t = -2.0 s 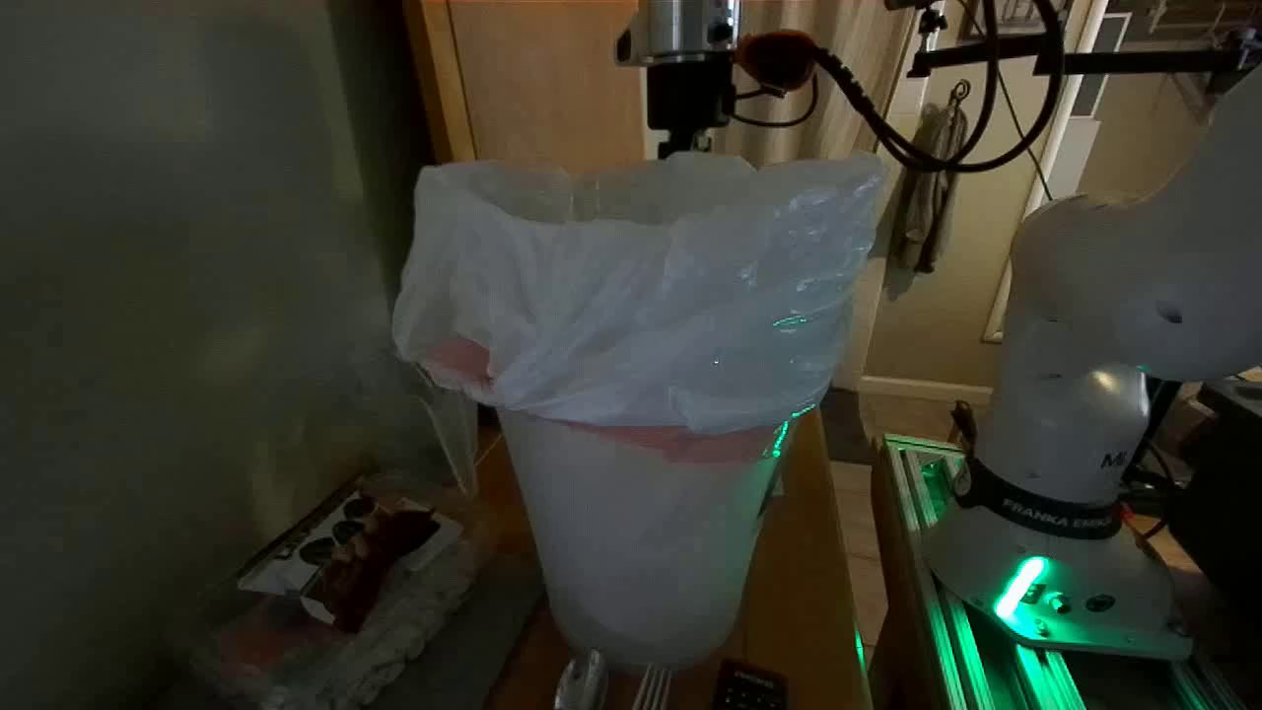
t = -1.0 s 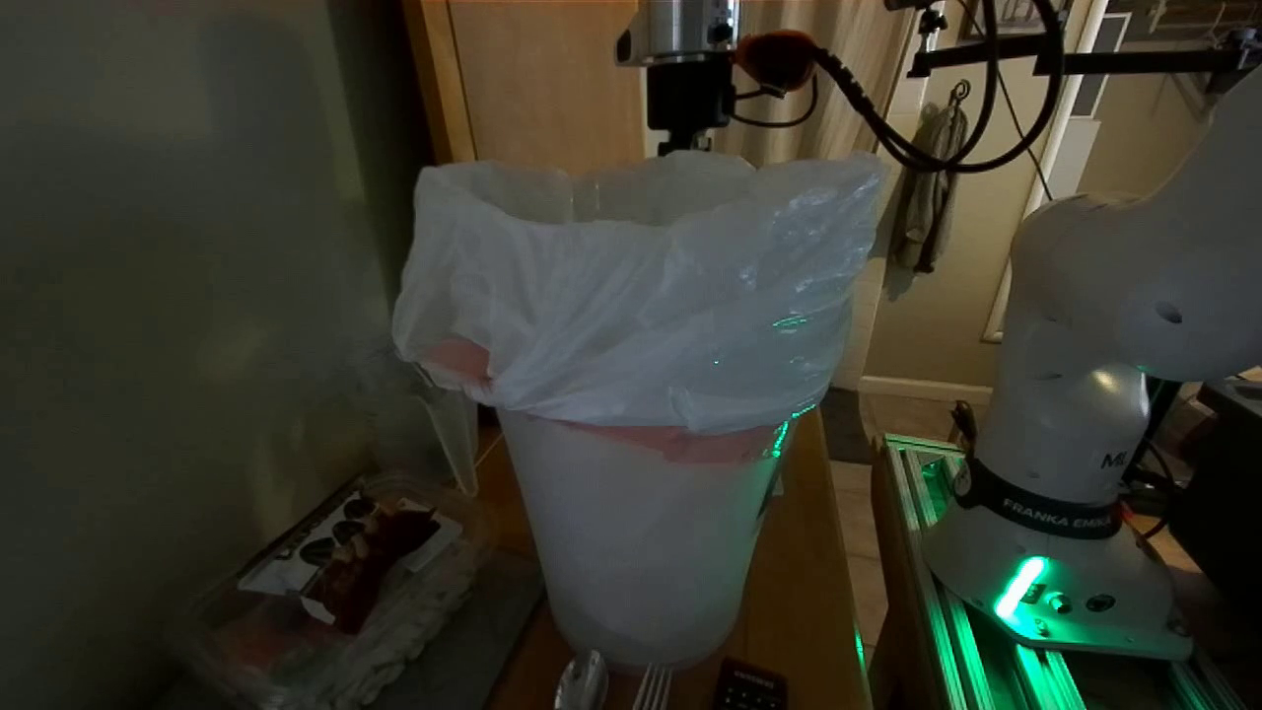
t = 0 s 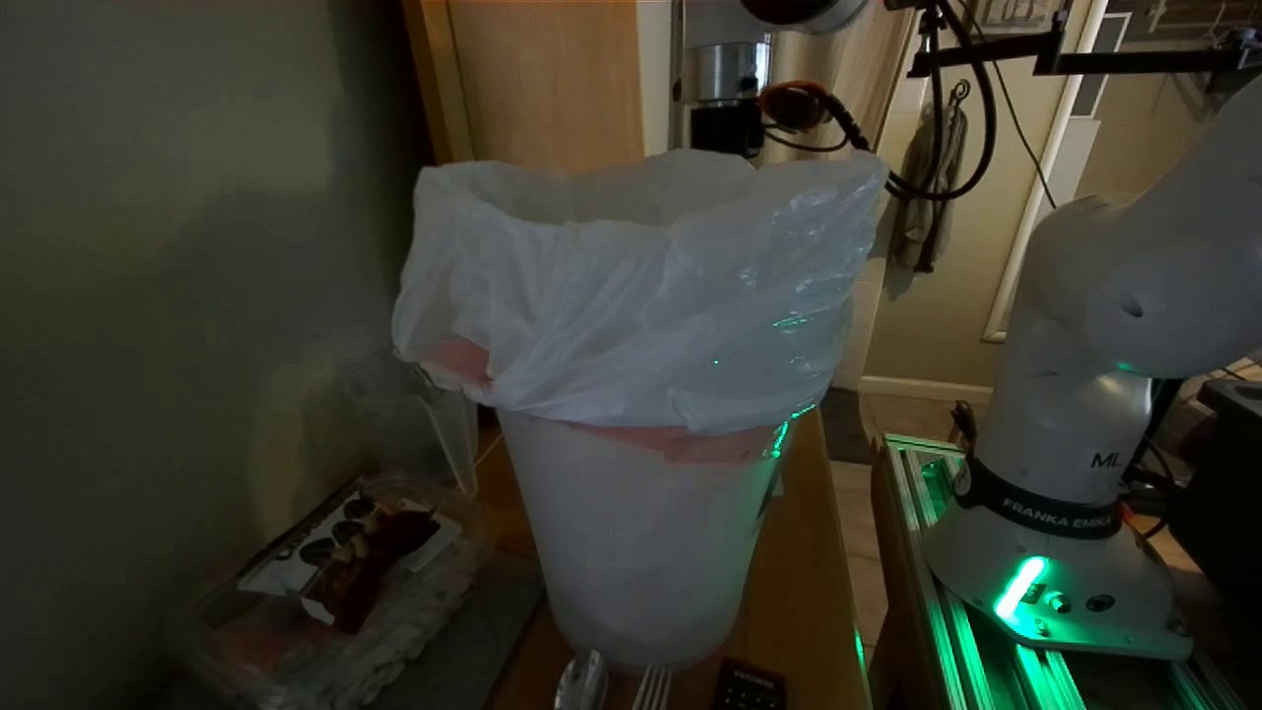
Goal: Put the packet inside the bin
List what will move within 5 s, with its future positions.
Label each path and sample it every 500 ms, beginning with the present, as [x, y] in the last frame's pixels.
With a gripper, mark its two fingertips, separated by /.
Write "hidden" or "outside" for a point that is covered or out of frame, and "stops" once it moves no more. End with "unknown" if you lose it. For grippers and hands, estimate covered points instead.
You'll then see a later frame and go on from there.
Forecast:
gripper: [733, 251]/[709, 268] [727, 243]/[697, 257] [726, 245]/[696, 259] [725, 273]/[691, 284] [693, 302]/[655, 305] [695, 328]/[656, 330] [696, 356]/[666, 358] [680, 357]/[671, 357] [682, 343]/[678, 343] [696, 286]/[693, 286] [678, 203]/[676, 203]

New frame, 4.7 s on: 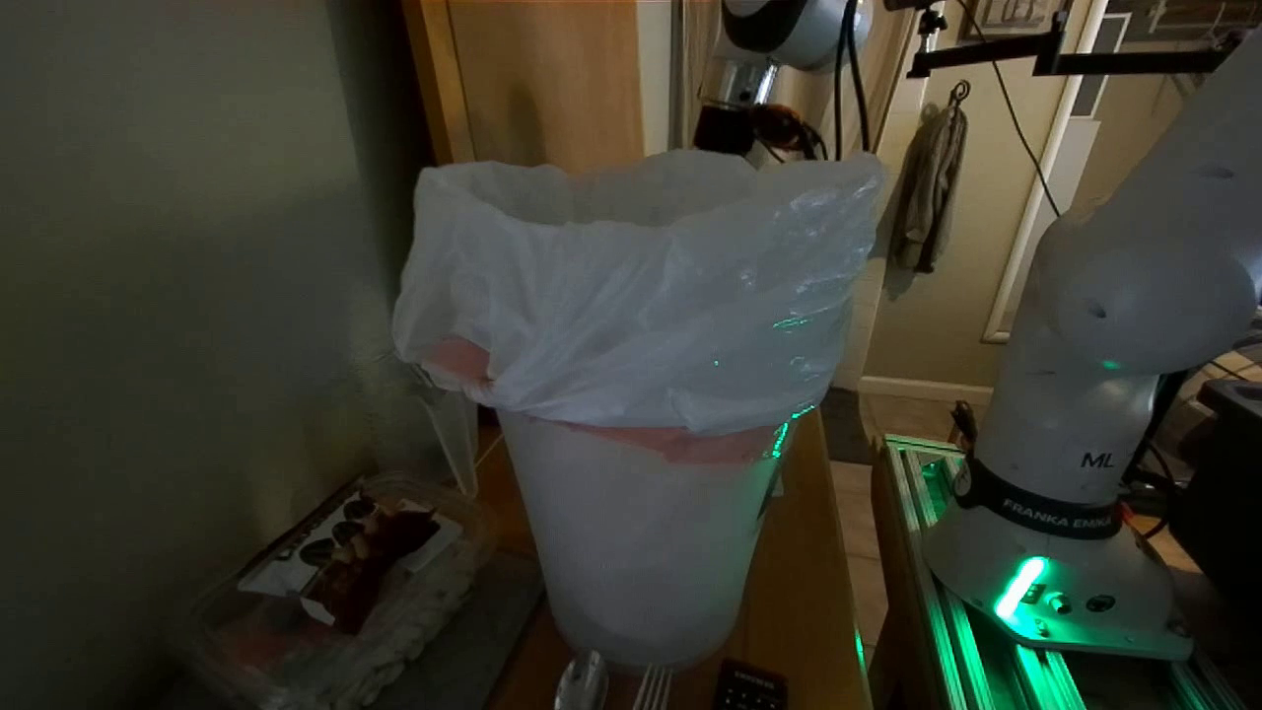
dark snack packet: hidden [639, 177] [608, 133] [575, 85] [606, 137] [601, 203] [604, 232] [607, 253] stops
gripper: [694, 244]/[691, 245] [659, 176]/[658, 176] [614, 120]/[615, 120] [592, 87]/[596, 85] [627, 142]/[633, 139] [626, 207]/[633, 205] [624, 242]/[631, 241] [631, 253]/[637, 253] [614, 224]/[650, 219] [608, 120]/[667, 73] [638, 35]/outside

